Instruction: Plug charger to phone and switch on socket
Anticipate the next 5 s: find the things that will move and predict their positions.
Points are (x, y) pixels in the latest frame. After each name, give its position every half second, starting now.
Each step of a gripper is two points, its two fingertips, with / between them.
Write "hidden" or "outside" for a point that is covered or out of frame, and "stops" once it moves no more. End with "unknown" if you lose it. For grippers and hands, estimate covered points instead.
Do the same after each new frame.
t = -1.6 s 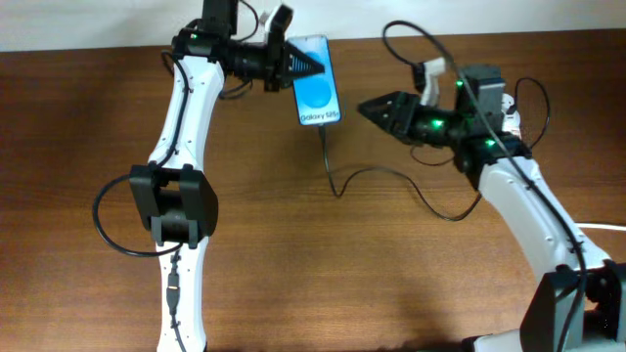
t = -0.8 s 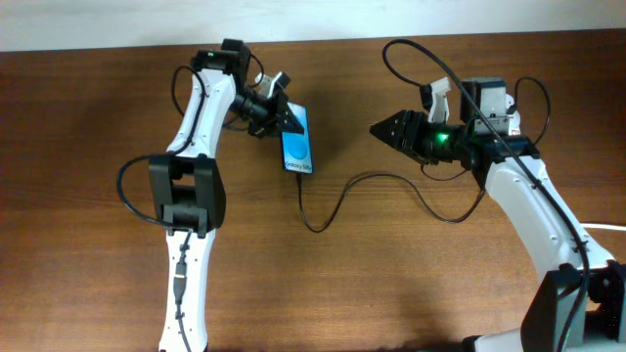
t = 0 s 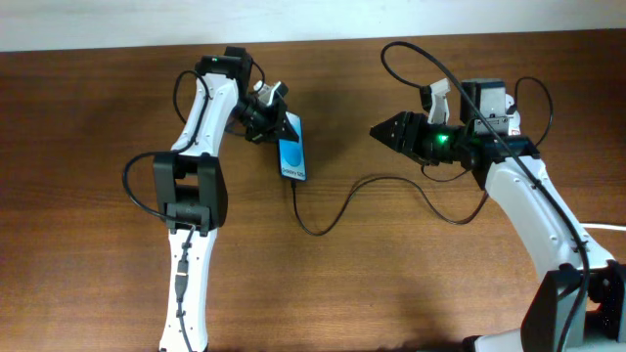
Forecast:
robot's left gripper: (297, 140)/(298, 139) (291, 143)/(300, 139) (284, 147)/(299, 139) (275, 150)/(292, 143) (256, 127)/(275, 122) (198, 69)/(240, 57) (187, 67)/(231, 53) stops
robot's right gripper: (373, 131)/(389, 140) (373, 131)/(389, 140) (373, 131)/(390, 140) (372, 131)/(391, 141) (373, 133)/(392, 142) (428, 114)/(458, 127) (547, 137)/(584, 166) (548, 141)/(586, 169) (561, 140)/(605, 171) (620, 129)/outside (598, 121)/(624, 157)

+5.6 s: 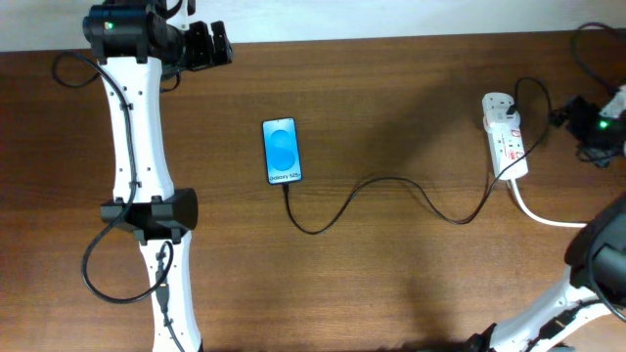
robot's right gripper: (551, 117)/(582, 145) (531, 128)/(562, 154) (517, 129)/(549, 154) (515, 132)/(547, 156) (514, 133)/(550, 154) (515, 133)/(551, 154) (592, 107)/outside (597, 65)/outside (476, 70)/(535, 77) (477, 80)/(538, 86) (519, 122)/(596, 128)

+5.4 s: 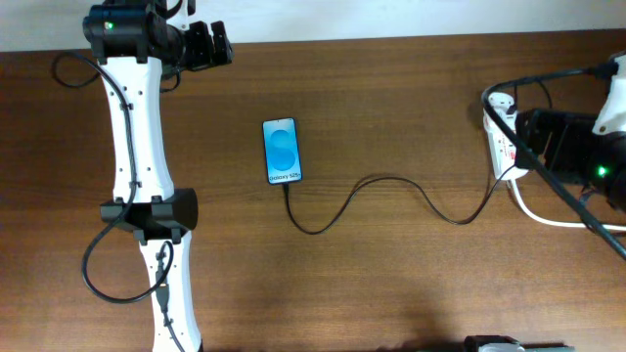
robot's left gripper: (188, 67)/(232, 53) (188, 67)/(232, 54) (188, 67)/(232, 54) (188, 67)/(232, 54) (188, 67)/(232, 54) (188, 67)/(232, 54) (188, 67)/(232, 54) (183, 74)/(228, 60) (154, 114)/(204, 101) (143, 162)/(196, 153) (160, 199)/(215, 201)
robot's right gripper: (518, 116)/(595, 122) (494, 101)/(564, 100) (464, 177)/(526, 172) (446, 200)/(506, 188) (432, 211)/(488, 196) (425, 220)/(476, 203) stops

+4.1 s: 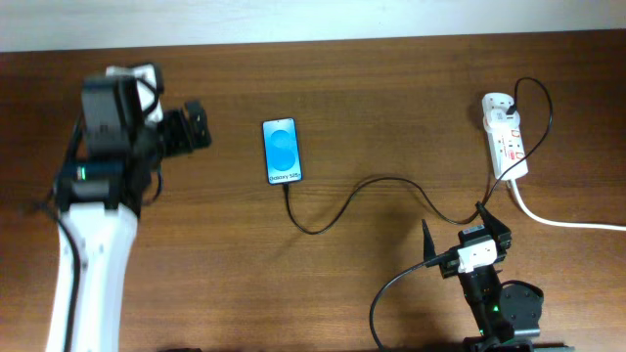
robot's left gripper: (149, 131)/(201, 118) (146, 175)/(199, 167) (165, 202)/(221, 207) (168, 218)/(222, 224) stops

